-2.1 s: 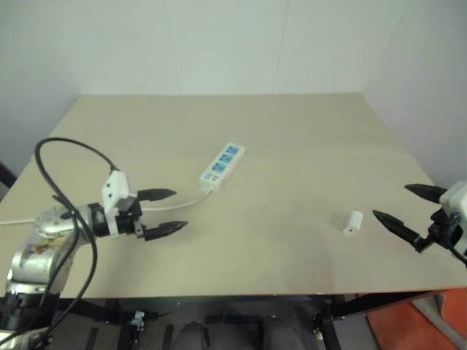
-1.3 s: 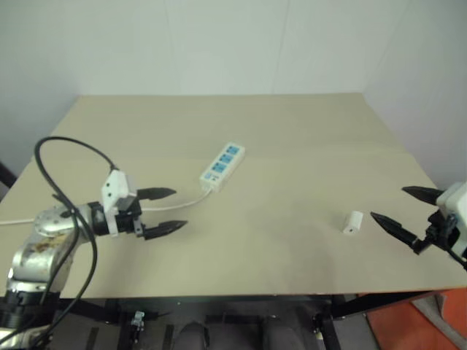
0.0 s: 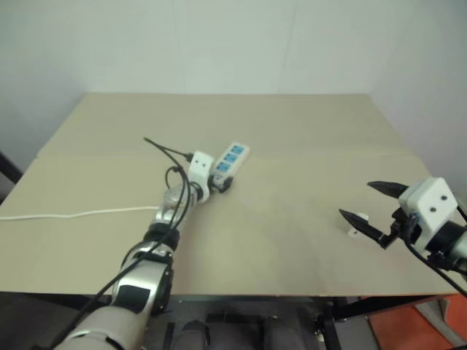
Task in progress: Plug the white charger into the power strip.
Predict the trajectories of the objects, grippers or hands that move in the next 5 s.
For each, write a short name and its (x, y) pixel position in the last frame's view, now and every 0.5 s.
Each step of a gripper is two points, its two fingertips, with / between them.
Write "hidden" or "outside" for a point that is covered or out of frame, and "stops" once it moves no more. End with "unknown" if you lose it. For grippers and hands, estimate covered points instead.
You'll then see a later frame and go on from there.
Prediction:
white power strip with blue sockets: (228, 166) (229, 166) (240, 177) (261, 217) (258, 235) (258, 235) (258, 234) (259, 235) stops
left gripper: (213, 171)/(233, 178) (215, 174)/(233, 181) (222, 178)/(237, 192) (235, 202)/(242, 232) (235, 218)/(239, 248) (238, 218)/(240, 248) (242, 217)/(242, 249) (239, 220)/(239, 251) stops
right gripper: (366, 184)/(339, 209) (366, 183)/(337, 209) (361, 184)/(333, 211) (359, 185)/(333, 212) (357, 190)/(336, 221) (348, 200)/(342, 233) (340, 210)/(348, 245) (336, 211)/(347, 248) (334, 209)/(345, 246) (337, 210)/(350, 243) (340, 216)/(360, 241)

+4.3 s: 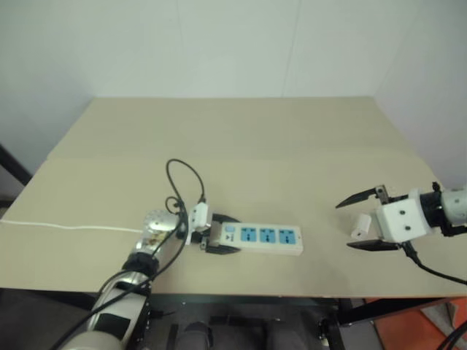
white charger: (361, 226) (360, 226) (358, 226) (356, 225) (354, 225) (351, 231) (319, 187) (288, 184) (261, 210) (248, 219) (245, 218)
right gripper: (335, 207)/(346, 244) (339, 214)/(356, 242) (343, 220)/(366, 240) (339, 220)/(367, 238) (342, 223)/(359, 232) (341, 231)/(356, 238) (311, 184)/(309, 197) (280, 181)/(274, 191) (255, 205)/(249, 216) (242, 214)/(237, 225) (240, 212)/(235, 224)

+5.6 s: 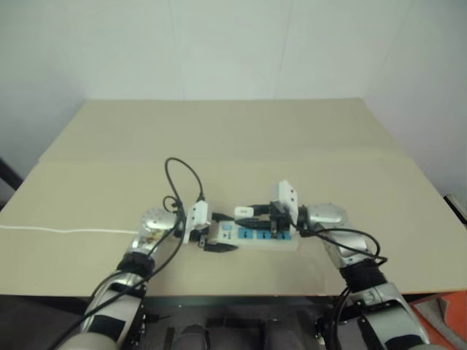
white charger: (244, 216) (246, 220) (247, 220) (251, 221) (253, 222) (254, 222) (254, 223) (247, 223) stops
left gripper: (236, 220)/(239, 248) (239, 220)/(240, 248) (239, 220)/(241, 248) (242, 220)/(244, 248) (243, 221)/(244, 249) (243, 222)/(245, 249) (243, 222)/(245, 249) (237, 222)/(239, 249) (236, 221)/(238, 253) (218, 214)/(220, 246) (199, 206)/(201, 238)
right gripper: (239, 210)/(234, 222) (241, 214)/(236, 225) (242, 214)/(237, 225) (245, 214)/(242, 227) (247, 216)/(244, 228) (248, 216)/(244, 228) (248, 217)/(244, 229) (257, 215)/(252, 241) (262, 217)/(258, 244) (294, 215)/(287, 243) (327, 213)/(316, 242)

